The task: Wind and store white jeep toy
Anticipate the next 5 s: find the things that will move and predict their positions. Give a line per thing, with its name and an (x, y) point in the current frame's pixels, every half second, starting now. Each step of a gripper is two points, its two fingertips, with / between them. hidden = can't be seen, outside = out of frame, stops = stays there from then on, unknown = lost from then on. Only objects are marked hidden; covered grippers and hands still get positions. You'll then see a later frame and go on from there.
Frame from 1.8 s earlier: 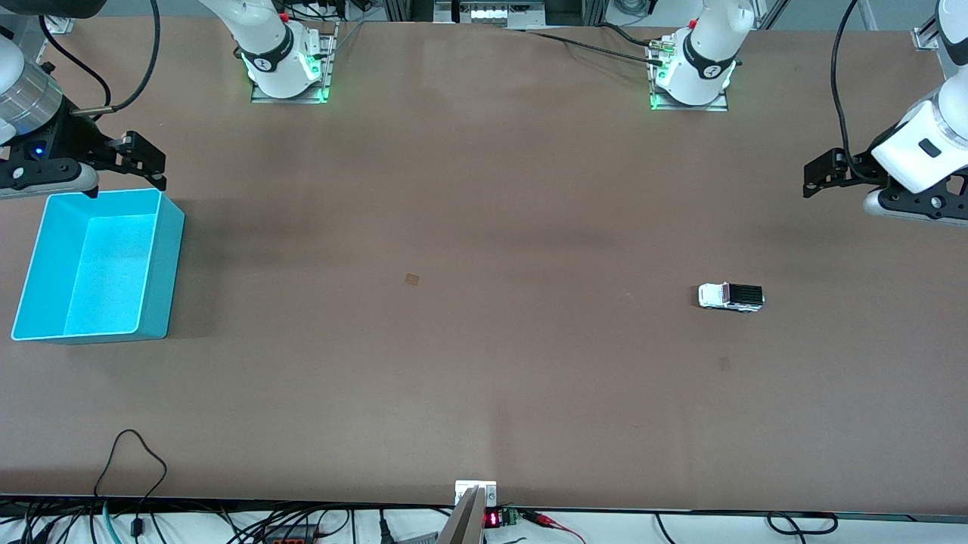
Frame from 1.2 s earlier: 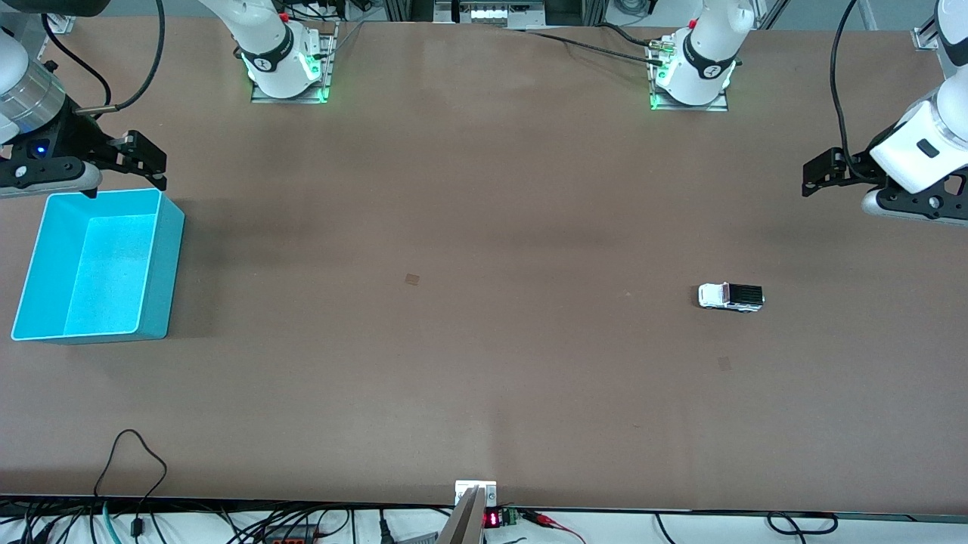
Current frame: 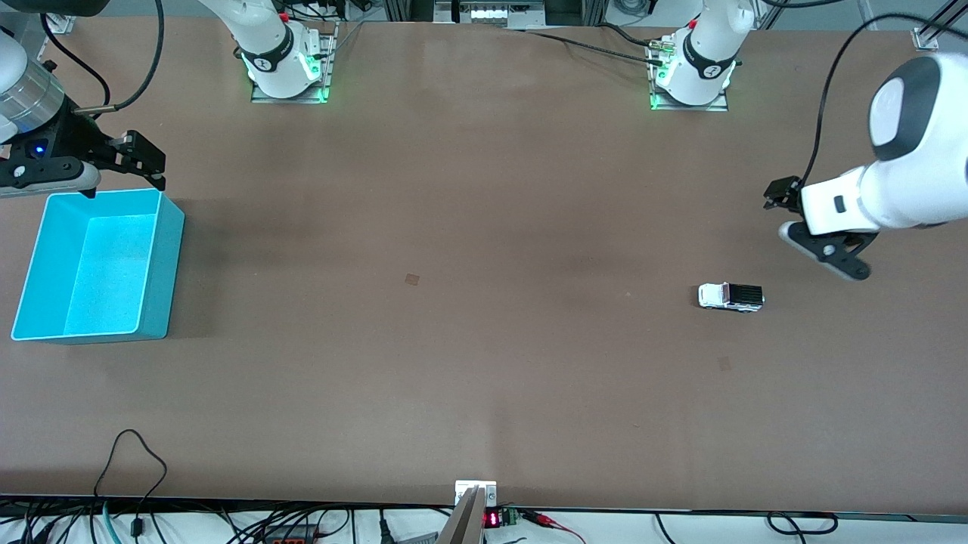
white jeep toy: (731, 298) (731, 298) (731, 298) (729, 297) (721, 297) (700, 295) (684, 288) (695, 288) (736, 289) (775, 287) (788, 287)
robot's left gripper: (770, 205)/(813, 233) (764, 247)/(786, 287) (745, 270)/(758, 308) (739, 276)/(748, 311) (732, 283)/(735, 303) (706, 287)/(707, 308) (689, 277)/(690, 297) (699, 277)/(700, 297) (744, 278)/(746, 298) (787, 276)/(789, 296) (800, 276)/(802, 296)

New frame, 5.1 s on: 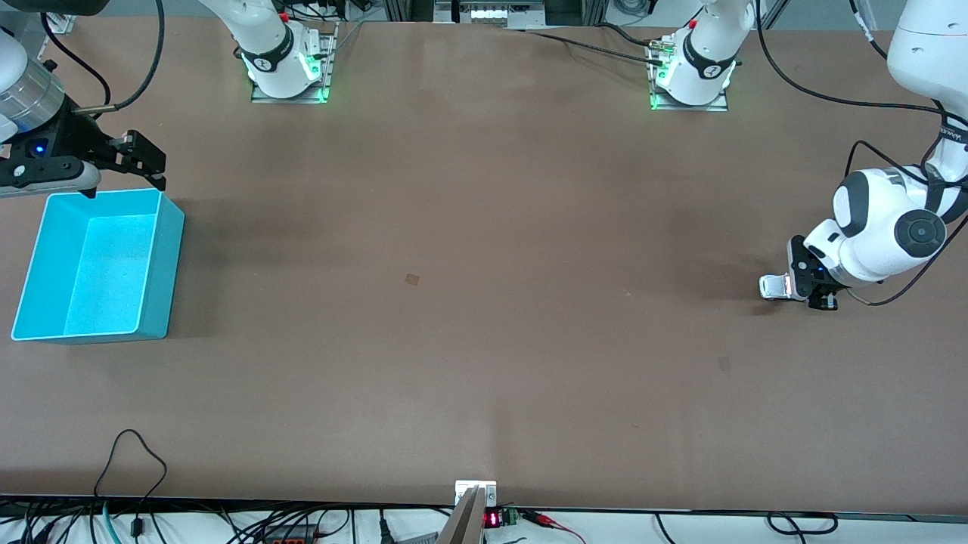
white jeep toy: (790, 287) (793, 287) (796, 287) (775, 285) (714, 281) (613, 276) (483, 270) (335, 262) (231, 257) (209, 256) (204, 255)
robot's left gripper: (800, 276)/(803, 296) (806, 276)/(808, 296) (802, 268)/(804, 297) (803, 263)/(805, 301) (789, 256)/(797, 297) (757, 246)/(773, 288) (753, 237)/(780, 277) (763, 226)/(804, 260) (795, 211)/(854, 221) (837, 209)/(900, 208) (817, 196)/(880, 197)
robot's right gripper: (97, 193)/(161, 186) (97, 193)/(161, 186) (97, 193)/(161, 186) (97, 193)/(161, 186) (97, 193)/(161, 186) (97, 193)/(161, 186) (97, 193)/(161, 186) (96, 193)/(160, 186) (96, 193)/(160, 186) (99, 199)/(162, 191) (123, 223)/(179, 214)

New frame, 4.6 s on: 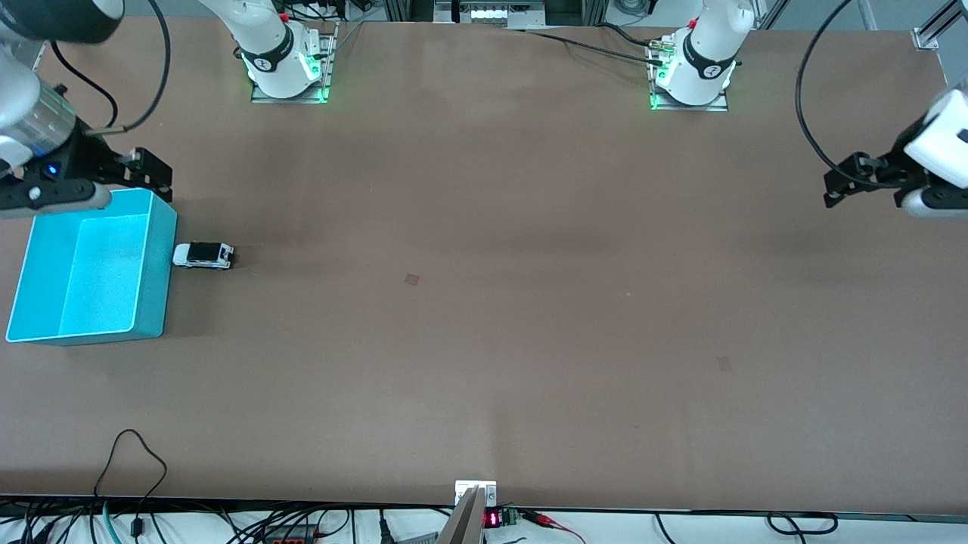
white jeep toy: (204, 255) (204, 255) (204, 255) (204, 255) (204, 257) (203, 258) (203, 260) (191, 282) (174, 297) (134, 279) (95, 261)
robot's left gripper: (829, 202)/(893, 201) (816, 195)/(879, 196) (818, 193)/(880, 195) (810, 175)/(870, 178) (804, 172)/(863, 176) (797, 166)/(857, 171) (794, 165)/(854, 170) (794, 165)/(854, 170) (808, 153)/(869, 158) (817, 151)/(878, 153) (818, 151)/(880, 152)
robot's right gripper: (107, 205)/(168, 198) (124, 230)/(178, 216) (155, 273)/(188, 236) (197, 280)/(215, 242) (196, 277)/(211, 240) (202, 273)/(216, 238) (209, 270)/(215, 250) (203, 297)/(209, 275) (172, 317)/(184, 294) (132, 309)/(153, 288) (70, 281)/(98, 268)

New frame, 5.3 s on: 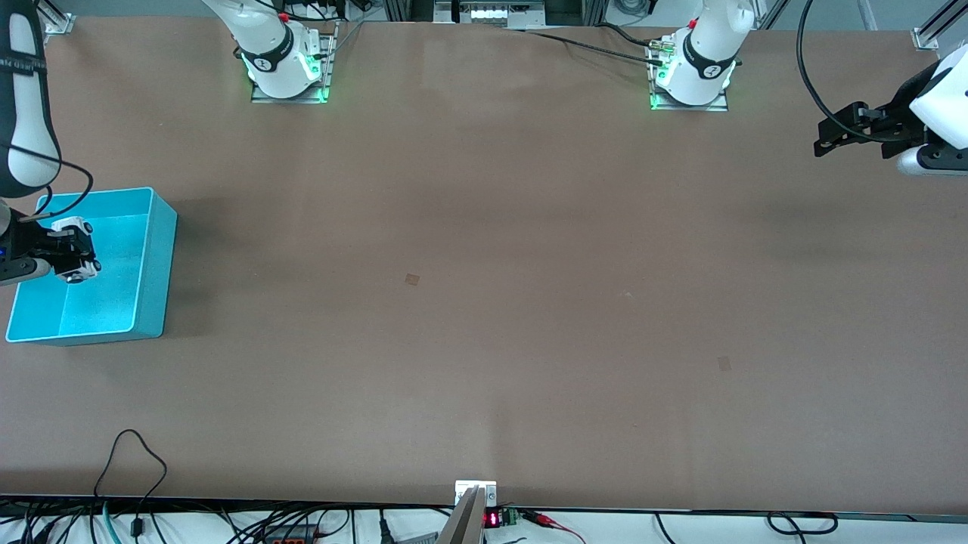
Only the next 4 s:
white jeep toy: (74, 251) (81, 247) (99, 248) (108, 250) stops
robot's left gripper: (818, 151)/(880, 153) (818, 151)/(880, 153) (816, 150)/(878, 153) (793, 154)/(854, 159) stops
robot's right gripper: (63, 266)/(91, 259) (67, 258)/(93, 256) (92, 256)/(115, 255) (97, 258)/(123, 258) (67, 258)/(112, 252) (60, 264)/(112, 248) (63, 265)/(118, 249) (83, 222)/(139, 214) (76, 182)/(134, 177)

